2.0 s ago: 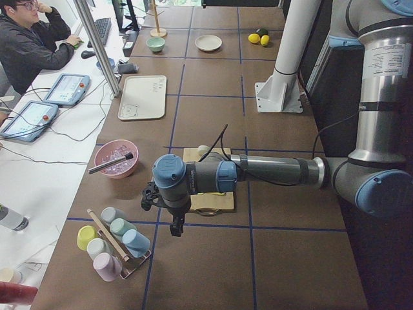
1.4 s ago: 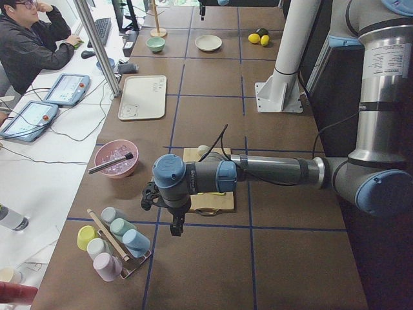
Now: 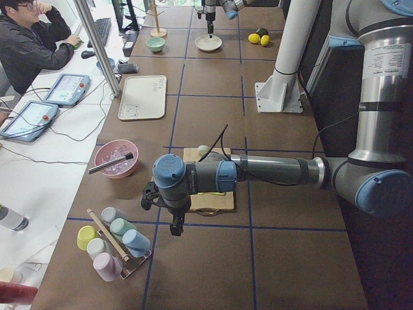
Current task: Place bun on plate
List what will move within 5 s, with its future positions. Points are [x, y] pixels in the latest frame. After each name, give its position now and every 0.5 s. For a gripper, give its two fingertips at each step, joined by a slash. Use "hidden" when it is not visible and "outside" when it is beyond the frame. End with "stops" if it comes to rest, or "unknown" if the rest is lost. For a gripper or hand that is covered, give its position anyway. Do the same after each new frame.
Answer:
cream round plate: [208, 43] [209, 43] [208, 48] [203, 63] [199, 77] [199, 85] [202, 90] [204, 95] stops
robot's left gripper: [181, 231]/[186, 207] [181, 231]/[186, 207] [181, 231]/[186, 207] [181, 231]/[186, 207] [181, 231]/[186, 207] [181, 232]/[187, 208] [181, 231]/[187, 207] [181, 230]/[186, 206] [179, 226]/[186, 203] [179, 223]/[186, 200] [178, 222]/[185, 199]
robot's right gripper: [211, 37]/[210, 33] [209, 38]/[209, 37] [207, 38]/[206, 37] [196, 45]/[196, 45] [196, 68]/[195, 68] [203, 82]/[203, 82] [205, 85]/[205, 84] [198, 79]/[199, 73] [186, 49]/[185, 42] [189, 20]/[186, 13] [203, 1]/outside

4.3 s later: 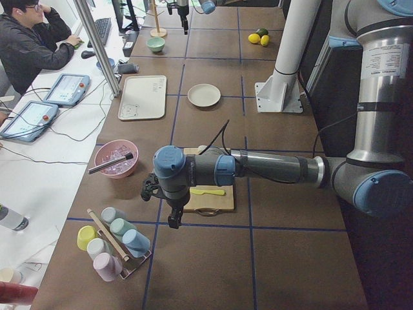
small white bun: [204, 150] hidden hidden hidden [204, 150] [204, 150] [204, 150] [204, 150] [204, 149] [204, 131] [204, 113]
robot's left gripper: [179, 224]/[186, 201] [179, 223]/[186, 200] [171, 218]/[180, 196] [160, 200]/[172, 181] [179, 174]/[186, 156] [193, 155]/[197, 140] [201, 152]/[204, 138] [203, 156]/[206, 142] [204, 157]/[206, 148] [204, 151]/[204, 149] [202, 127]/[202, 125]
robot's right gripper: [186, 33]/[184, 26] [196, 8]/[193, 2] outside stops

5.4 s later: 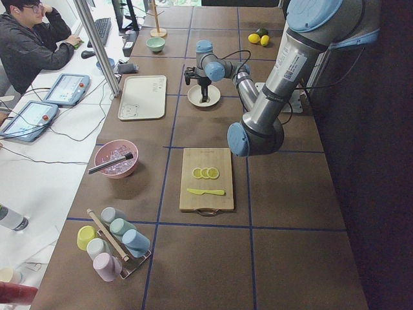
robot's left gripper: [205, 103]/[205, 101] [206, 94]/[206, 92] [207, 96]/[206, 92] [206, 97]/[205, 87] [199, 105]/[200, 94] [182, 136]/[189, 123] [174, 186]/[180, 167] [188, 218]/[189, 194] [191, 221]/[191, 197] stops

